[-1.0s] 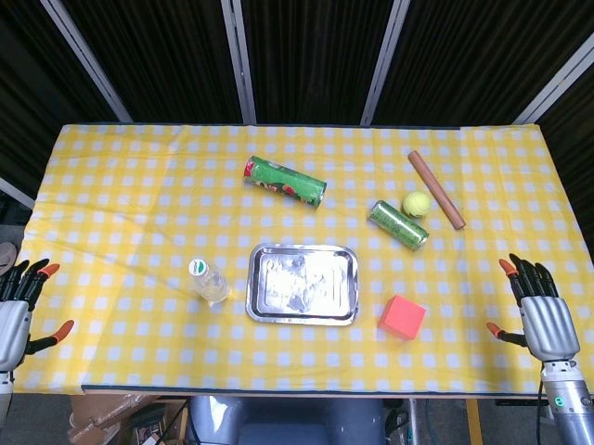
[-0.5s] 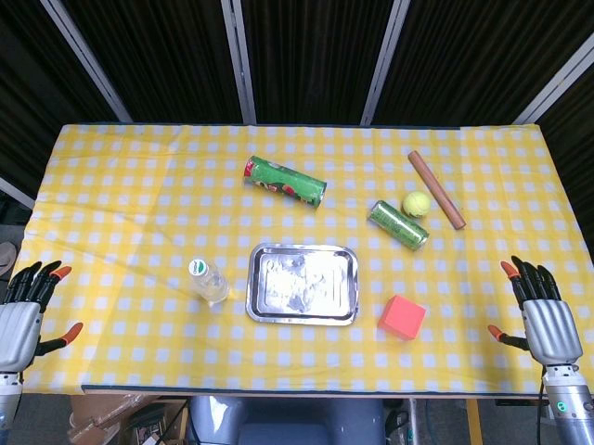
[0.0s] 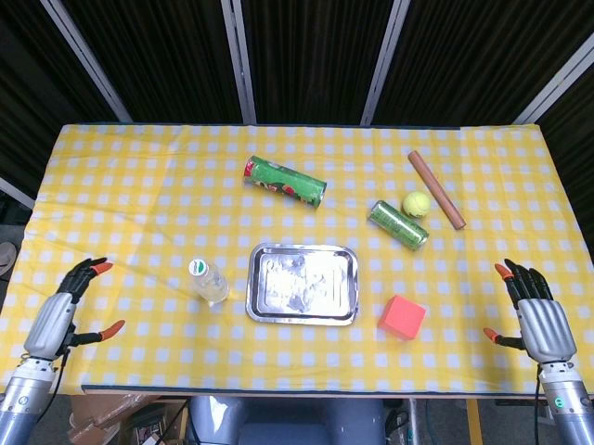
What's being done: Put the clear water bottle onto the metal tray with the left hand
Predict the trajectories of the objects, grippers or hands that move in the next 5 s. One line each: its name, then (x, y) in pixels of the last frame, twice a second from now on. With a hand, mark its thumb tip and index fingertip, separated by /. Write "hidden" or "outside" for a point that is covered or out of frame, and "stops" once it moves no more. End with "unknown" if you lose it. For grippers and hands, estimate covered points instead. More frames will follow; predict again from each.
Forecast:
clear water bottle: (210, 282) (210, 282) (210, 282) (209, 280) (239, 278) (265, 276) (299, 274) (276, 273) (251, 283) (284, 282) (253, 278)
left hand: (124, 321)/(113, 264) (182, 305)/(174, 253) (214, 300)/(210, 256) (220, 294)/(220, 265) (251, 294)/(252, 266) (278, 296)/(279, 265) (313, 298)/(316, 261) (290, 295)/(291, 261) (264, 301)/(264, 271) (298, 304)/(302, 268) (268, 300)/(267, 266)

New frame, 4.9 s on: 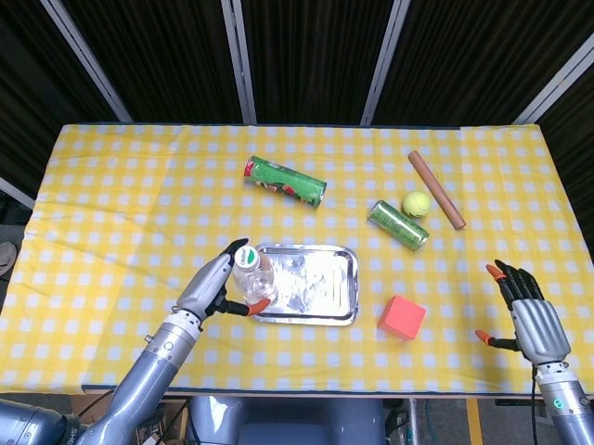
clear water bottle: (254, 277) (247, 279) (316, 302) (268, 283) (213, 267) (244, 270) (294, 267) (296, 276) (297, 282) stops
left hand: (270, 299)/(269, 265) (261, 300)/(261, 269) (328, 323)/(329, 290) (282, 303)/(282, 271) (229, 287)/(230, 256) (257, 289)/(258, 259) (307, 283)/(307, 259) (308, 291)/(307, 264) (308, 306)/(305, 261) (259, 311)/(255, 244) (137, 303)/(126, 241)

